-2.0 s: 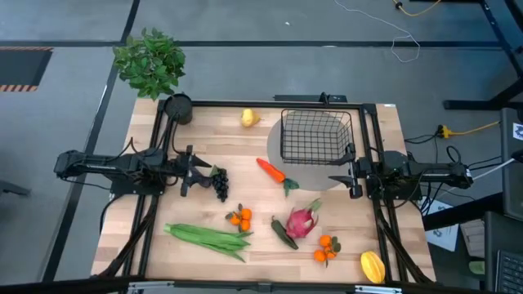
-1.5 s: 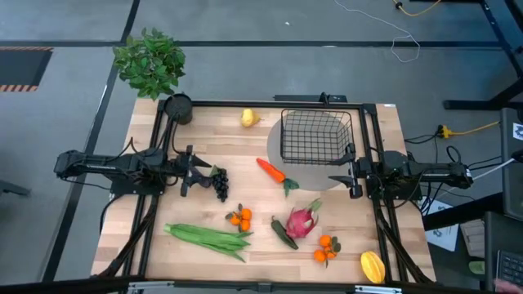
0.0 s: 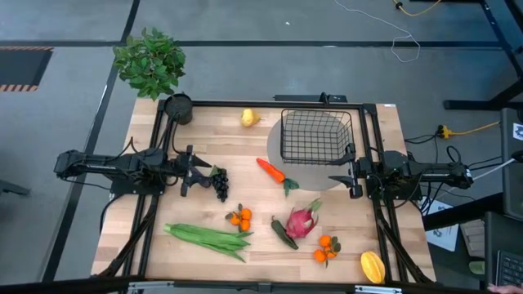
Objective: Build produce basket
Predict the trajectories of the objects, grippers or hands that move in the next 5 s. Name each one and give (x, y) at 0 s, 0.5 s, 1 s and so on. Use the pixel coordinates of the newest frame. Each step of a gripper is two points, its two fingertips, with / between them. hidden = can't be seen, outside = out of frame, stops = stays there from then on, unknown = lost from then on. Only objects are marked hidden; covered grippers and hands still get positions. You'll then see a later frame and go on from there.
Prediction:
robot's left gripper: (212, 167)/(211, 178) (212, 167)/(211, 178) (212, 167)/(211, 178) (210, 153)/(211, 163) (202, 134)/(207, 143) (197, 126)/(204, 135) stops
robot's right gripper: (329, 176)/(327, 164) (329, 176)/(327, 164) (329, 176)/(327, 164) (329, 176)/(327, 164) (329, 176)/(327, 164) (329, 176)/(327, 164) (329, 176)/(327, 164) (328, 176)/(328, 163) (331, 179)/(328, 167) (361, 181)/(351, 169) (337, 187)/(329, 176)

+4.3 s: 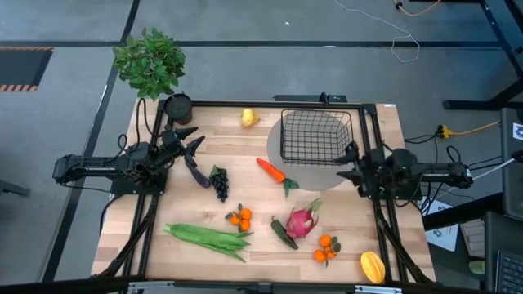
pink dragon fruit: (302, 221) (302, 221) (302, 221) (301, 221) (300, 219) (299, 218) (297, 201) (295, 175) (293, 148) (322, 126) (320, 138)
robot's right gripper: (338, 172)/(334, 160) (350, 184)/(340, 174) (321, 201)/(317, 190) (312, 226)/(307, 215) (306, 227)/(302, 216) (301, 219)/(298, 207) (298, 214)/(297, 212) (287, 206)/(287, 206) (298, 157)/(298, 157) (327, 130)/(327, 130) (322, 128)/(327, 123)

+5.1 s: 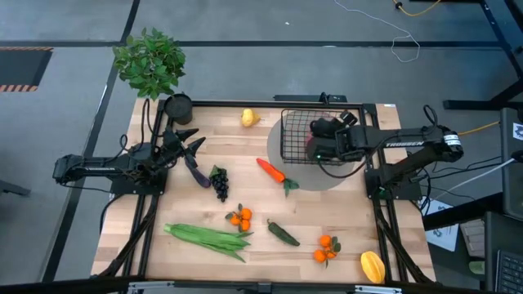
orange carrot: (276, 175) (276, 175) (276, 175) (276, 175) (276, 175) (275, 176) (268, 177) (270, 160) (295, 132) (316, 123) (313, 122)
robot's right gripper: (319, 128)/(325, 122) (296, 148)/(301, 139) (282, 196)/(282, 186) (280, 189)/(285, 181) (284, 191)/(290, 185) (282, 190)/(287, 186) (273, 194)/(273, 194) (285, 147)/(285, 147) (316, 116)/(316, 116) (334, 124)/(334, 124) (325, 122)/(325, 122)

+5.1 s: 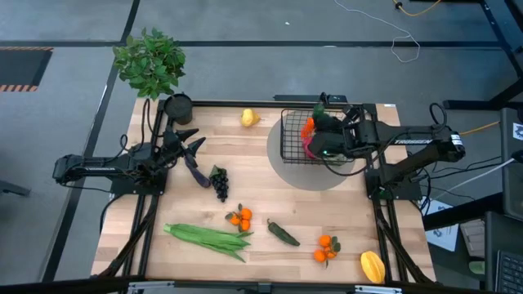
orange carrot: (311, 123) (306, 134) stops
robot's right gripper: (322, 121)/(323, 121) (319, 123)/(326, 116) (314, 150)/(319, 144) (335, 193)/(341, 187) (328, 239)/(333, 232) (335, 256)/(341, 249) (330, 256)/(335, 249) (326, 254)/(331, 247) (326, 244)/(329, 240) (336, 240)/(336, 240) (325, 215)/(325, 215)

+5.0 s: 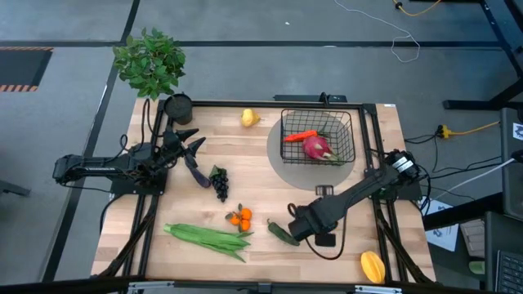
tangerine cluster: hidden hidden hidden (316, 114) (298, 118) (302, 123) (294, 145) stops
robot's right gripper: (325, 215)/(325, 215) (300, 151)/(300, 151) (329, 113)/(329, 113) (317, 119)/(317, 119) (310, 110)/(310, 110) (307, 123)/(308, 121) (307, 135)/(311, 131) (337, 196)/(340, 191) (364, 235)/(370, 231) (366, 265)/(372, 260) (371, 267)/(375, 261)

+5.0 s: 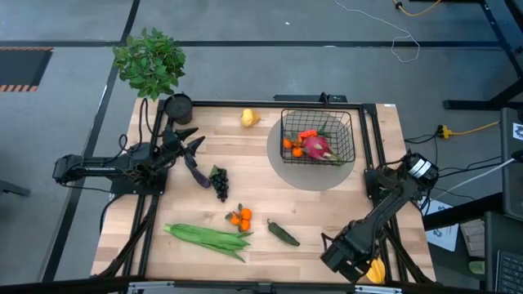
yellow starfruit: (373, 267) (372, 267) (371, 270) (367, 265) hidden (313, 126) hidden hidden hidden hidden (326, 132)
robot's right gripper: (371, 267)/(375, 261) (368, 267)/(372, 261) (369, 278)/(374, 273) (370, 272)/(370, 271) (352, 228)/(352, 228) (314, 151)/(314, 151) (334, 127)/(334, 127) (332, 131)/(336, 126) (319, 134)/(324, 128) (258, 125)/(262, 118) (283, 149)/(285, 141)

